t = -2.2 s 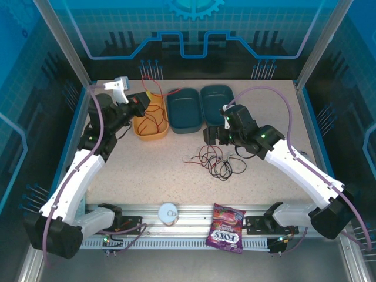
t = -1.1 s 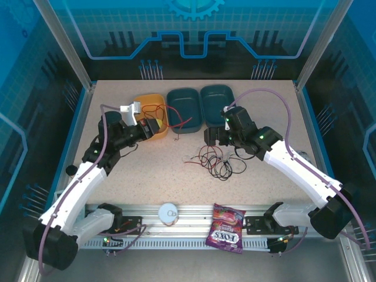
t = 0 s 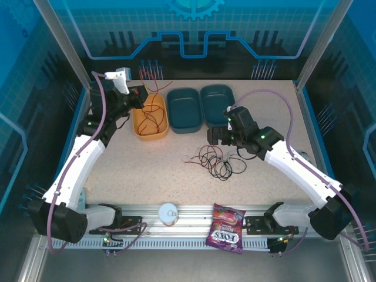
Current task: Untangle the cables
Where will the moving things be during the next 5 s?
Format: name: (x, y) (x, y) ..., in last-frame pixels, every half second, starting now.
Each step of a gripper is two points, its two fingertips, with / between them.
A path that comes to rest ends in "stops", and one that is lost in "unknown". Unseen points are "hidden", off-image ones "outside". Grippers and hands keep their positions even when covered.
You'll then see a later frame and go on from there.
red cable: (154, 89) (150, 100) (150, 109) (151, 113) stops
robot's left gripper: (146, 88)/(146, 88) (141, 99)/(141, 99) (141, 112)/(141, 112) (140, 118)/(140, 118) (141, 124)/(146, 120) (140, 115)/(155, 106) (181, 134)/(197, 133) (201, 146)/(212, 147) (206, 151)/(212, 152) (209, 151)/(209, 152) (208, 148)/(209, 148)
robot's right gripper: (212, 134)/(234, 133) (211, 136)/(233, 135) (212, 138)/(233, 137) (212, 139)/(234, 138) (212, 139)/(233, 138) (214, 139)/(236, 138) (230, 142)/(251, 146) (239, 149)/(260, 155) (243, 146)/(264, 153) (238, 148)/(259, 154) (228, 150)/(245, 155)

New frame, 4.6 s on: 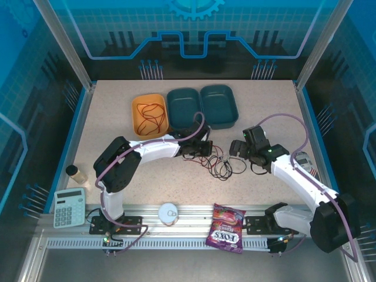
red cable: (206, 156) (207, 154) (209, 153) (202, 142) (194, 132) (168, 127) (156, 119) (152, 112) (151, 111) (151, 112) (152, 114)
robot's left gripper: (209, 151)/(209, 151) (209, 147)/(209, 147) (205, 143)/(206, 143) (198, 134)/(198, 134) (182, 123)/(182, 123) (158, 113)/(158, 113) (148, 107)/(148, 107) (141, 95)/(141, 95) (144, 92)/(144, 91) (146, 95)/(146, 95) (148, 101)/(148, 101)
robot's right gripper: (236, 148)/(256, 154) (226, 150)/(243, 154) (217, 152)/(234, 155) (214, 157)/(229, 159) (214, 157)/(229, 159) (215, 157)/(230, 159) (216, 155)/(231, 157) (218, 149)/(234, 151) stops

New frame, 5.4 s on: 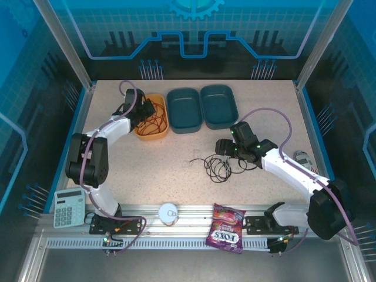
black cable: (228, 166) (228, 166) (228, 166) (228, 166) (228, 166) (228, 166) (228, 166) (228, 166) (222, 165) (209, 158) (205, 152)
black cable: (213, 167) (213, 167) (213, 167) (213, 167) (213, 167) (213, 167) (213, 167) (213, 167) (203, 165) (192, 155) (191, 147)
black cable: (220, 170) (220, 170) (220, 170) (220, 170) (220, 170) (220, 170) (220, 170) (220, 170) (213, 166) (201, 156) (199, 150)
thin white cable: (190, 160) (190, 160) (190, 160) (190, 160) (190, 160) (190, 160) (190, 160) (190, 160) (181, 165) (174, 166) (172, 167)
thin white cable: (227, 159) (227, 159) (227, 159) (227, 159) (227, 159) (227, 159) (227, 159) (227, 159) (220, 160) (212, 159) (210, 159)
robot's left gripper: (150, 108)/(151, 108) (153, 110)/(153, 110) (149, 113)/(152, 112) (142, 111)/(155, 107) (132, 111)/(151, 104) (143, 129)/(161, 123) (146, 145)/(163, 139) (148, 144)/(165, 137) (149, 144)/(166, 137) (158, 141)/(173, 137) (169, 139)/(180, 137)
robot's right gripper: (220, 147)/(236, 150) (220, 148)/(236, 150) (220, 148)/(236, 150) (219, 147)/(236, 149) (219, 148)/(238, 151) (221, 155)/(240, 156) (207, 156)/(222, 155) (207, 160)/(219, 160) (196, 158)/(196, 158) (194, 141)/(195, 141) (199, 138)/(199, 137)

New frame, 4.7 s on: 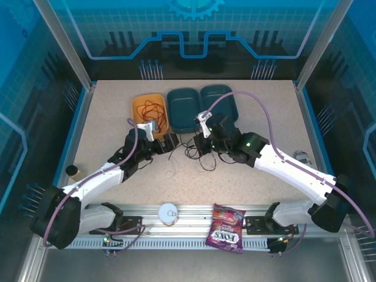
black cable: (203, 154) (206, 151) (210, 148) (214, 145) (213, 143) (219, 141) (228, 138) (232, 137) (227, 133) (211, 124) (195, 115)
black cable: (187, 149) (193, 146) (198, 143) (203, 140) (203, 139) (200, 141) (191, 147) (184, 152) (181, 155) stops
black cable: (196, 152) (201, 149) (205, 147) (210, 145) (209, 144) (208, 147) (204, 152) (200, 154) stops
thin white cable: (209, 159) (211, 159) (214, 159) (217, 159) (217, 157) stops
robot's left gripper: (163, 141)/(178, 137) (170, 137)/(180, 136) (171, 144)/(179, 143) (194, 153)/(200, 156) (203, 142)/(208, 145) (197, 143)/(197, 143) (178, 149)/(178, 149) (166, 151)/(167, 151) (168, 156)/(168, 156) stops
robot's right gripper: (196, 138)/(196, 138) (200, 138)/(201, 138) (213, 130)/(213, 130) (217, 126)/(218, 126) (214, 124)/(214, 124) (228, 128)/(229, 128) (252, 130)/(253, 130) (264, 128)/(265, 128) (242, 115)/(243, 115) (212, 92)/(212, 92) (191, 88)/(191, 88)

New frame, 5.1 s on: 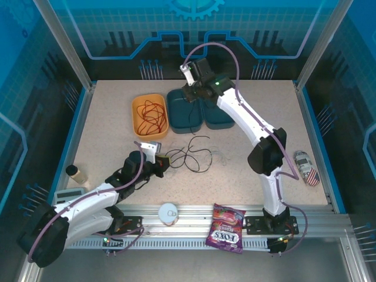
black cable: (192, 113) (189, 111) (187, 108) (185, 105) (185, 109) (184, 113) stops
black cable: (182, 157) (182, 157) (182, 157) (182, 157) (182, 157) (182, 157) (182, 157) (183, 155) (184, 149) (184, 143) (185, 139)
robot's left gripper: (169, 158)/(170, 158) (170, 158)/(170, 158) (170, 158)/(171, 158) (171, 158)/(171, 158) (171, 158)/(171, 158) (171, 158)/(171, 158) (171, 158)/(171, 158) (172, 157)/(172, 157) (173, 149)/(174, 149) (171, 142)/(171, 142) (174, 139)/(174, 139)
robot's right gripper: (189, 90)/(189, 90) (186, 90)/(186, 90) (192, 90)/(193, 90) (188, 83)/(188, 83) (188, 90)/(188, 90) (188, 107)/(188, 107) (187, 116)/(187, 116) (185, 116)/(193, 111) (196, 119)/(208, 115) (210, 139)/(226, 137) (210, 151)/(226, 150)

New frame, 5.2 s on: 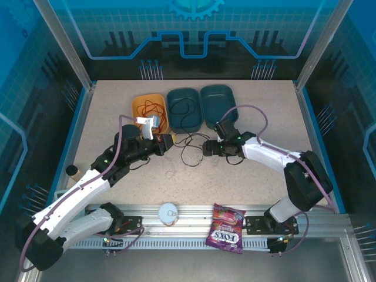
black cable: (186, 137) (185, 137) (168, 129) (172, 120) (176, 116) (180, 114) (184, 112) stops
thin white cable: (207, 156) (207, 156) (208, 156) (214, 158) (217, 158) stops
robot's left gripper: (175, 137)/(175, 137) (175, 136)/(175, 136) (154, 126)/(154, 126) (154, 121)/(154, 121) (168, 104)/(168, 104) (177, 104)/(177, 104) (176, 104)/(176, 104) (174, 102)/(182, 101) (169, 101)/(187, 98) (167, 95)/(185, 91) (169, 98)/(187, 94)
robot's right gripper: (207, 150)/(223, 150) (197, 151)/(213, 150) (203, 154)/(219, 152) (214, 155)/(231, 153) (219, 143)/(238, 144) (228, 135)/(250, 138) (229, 135)/(250, 138) (234, 133)/(255, 137) (233, 132)/(252, 137) (222, 134)/(241, 137) (221, 136)/(241, 137)

